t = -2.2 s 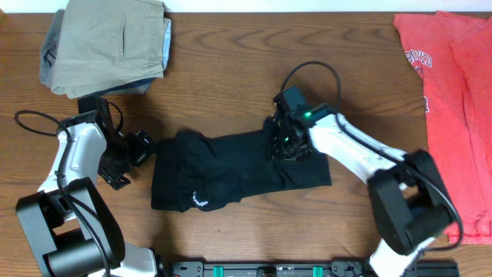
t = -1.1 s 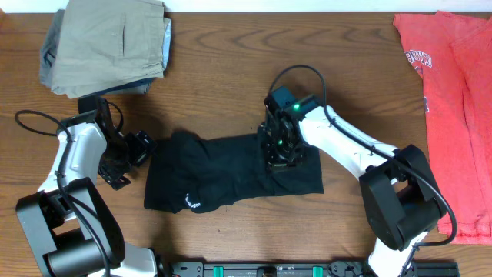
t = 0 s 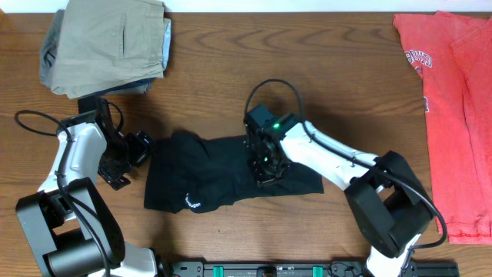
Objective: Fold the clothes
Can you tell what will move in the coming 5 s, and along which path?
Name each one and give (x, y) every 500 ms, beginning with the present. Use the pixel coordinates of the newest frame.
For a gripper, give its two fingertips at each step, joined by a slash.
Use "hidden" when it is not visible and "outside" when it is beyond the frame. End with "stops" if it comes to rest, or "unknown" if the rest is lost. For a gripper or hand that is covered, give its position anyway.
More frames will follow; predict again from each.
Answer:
black shirt with white logo: (230, 168) (233, 166) (233, 166) (233, 166) (233, 166) (233, 166) (233, 166) (235, 166) (245, 166) (239, 165) (219, 163)
robot's left gripper: (132, 171)/(159, 145) (132, 171)/(159, 145) (132, 171)/(159, 145) (132, 170)/(159, 145) (132, 169)/(158, 144) (121, 167)/(147, 143) (131, 167)/(151, 143) (160, 169)/(179, 147) (177, 168)/(187, 159) (179, 166)/(180, 166) (152, 139)/(152, 139)
robot's right gripper: (260, 185)/(260, 185) (268, 187)/(272, 186) (280, 181)/(282, 181) (262, 193)/(265, 192) (270, 184)/(270, 184) (323, 133)/(361, 139) (328, 140)/(366, 146) (323, 146)/(360, 153) (323, 147)/(360, 153) (322, 148)/(359, 154) (311, 145)/(347, 150)

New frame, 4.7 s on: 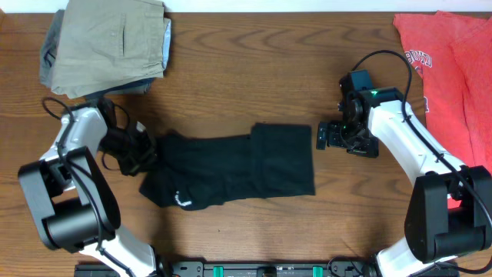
black shirt with white logo: (232, 165) (210, 161) (241, 161) (247, 163) stops
robot's left gripper: (167, 158)/(168, 157) (159, 133)/(159, 133) (237, 136)/(238, 135) (269, 150)/(270, 150) (276, 153)/(294, 153) (256, 140)/(279, 139) (200, 155)/(230, 149) (224, 171)/(250, 164) (246, 166)/(262, 163) (270, 167)/(271, 167) (299, 178)/(300, 178)
robot's right gripper: (321, 148)/(357, 154) (298, 148)/(333, 150) (293, 158)/(327, 159) (292, 159)/(326, 161) (292, 159)/(327, 161) (317, 153)/(349, 163) (314, 152)/(346, 160) stops

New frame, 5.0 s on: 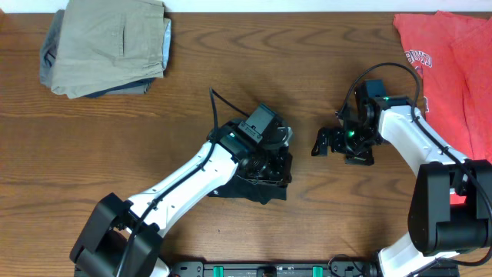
robot's left gripper: (299, 178)/(300, 178) (309, 182)/(320, 184) (260, 147)/(267, 146) (265, 144)/(267, 143) (286, 149)/(287, 149) (283, 143)/(285, 143) (277, 178)/(280, 178) (284, 183)/(286, 183) (220, 146)/(246, 138) (184, 148)/(211, 136) (206, 153)/(229, 144)
robot's right gripper: (314, 154)/(345, 162) (314, 154)/(345, 162) (314, 153)/(345, 160) (318, 152)/(336, 157) stops

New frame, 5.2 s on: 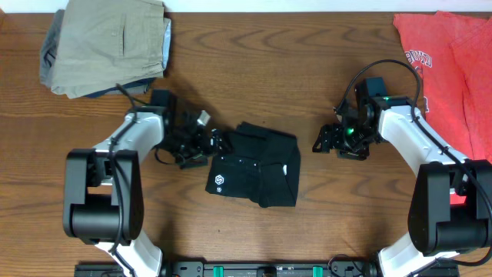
black shirt with white logo: (254, 166) (259, 163) (245, 151) (205, 100) (174, 54) (173, 37) (165, 30) (177, 28) (171, 25) (146, 29) (128, 35)
robot's left gripper: (212, 154)/(235, 147) (237, 153)/(246, 151) (228, 131)/(230, 131) (197, 74)/(199, 74) (166, 31)/(168, 32) (154, 5)/(156, 5) (144, 2)/(146, 2) outside outside outside (104, 12)/(107, 11)

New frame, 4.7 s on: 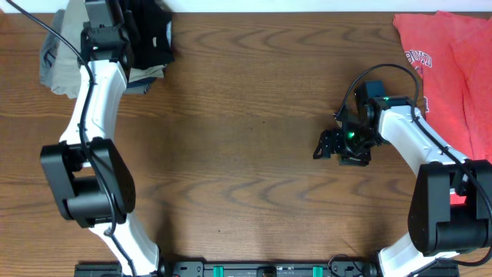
black shirt with white logo: (135, 32) (123, 37) (113, 42) stops
robot's left gripper: (111, 7)/(113, 7) (88, 12)/(95, 10) (50, 27)/(88, 14) (66, 12)/(67, 12) (87, 40)/(88, 40) (75, 13)/(77, 12) (101, 27)/(104, 26) (96, 29)/(105, 27) (60, 51)/(97, 33) (91, 118)/(134, 95) (98, 183)/(144, 165)
robot's right gripper: (316, 157)/(339, 163) (316, 159)/(340, 165) (316, 159)/(340, 165) (317, 159)/(340, 165) (317, 161)/(340, 167) (317, 161)/(340, 167) (318, 163)/(340, 170) (311, 166)/(336, 172) (308, 166)/(333, 171) (312, 156)/(335, 159) (321, 171)/(349, 171)

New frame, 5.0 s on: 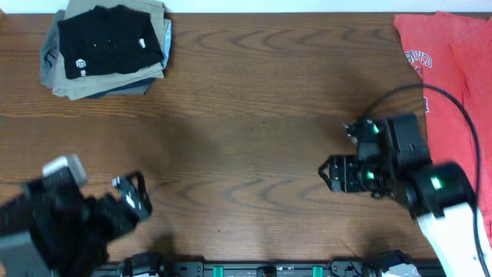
robot's left gripper: (98, 183)/(144, 165) (108, 221)/(154, 206) (110, 225)/(155, 209) (110, 225)/(155, 209) (113, 222)/(160, 213) (129, 172)/(171, 170) (135, 162)/(173, 161) (138, 153)/(175, 153) (143, 151)/(178, 152) stops
robot's right gripper: (321, 171)/(349, 171) (347, 165)/(385, 172) (348, 158)/(386, 166) (349, 177)/(387, 186) stops

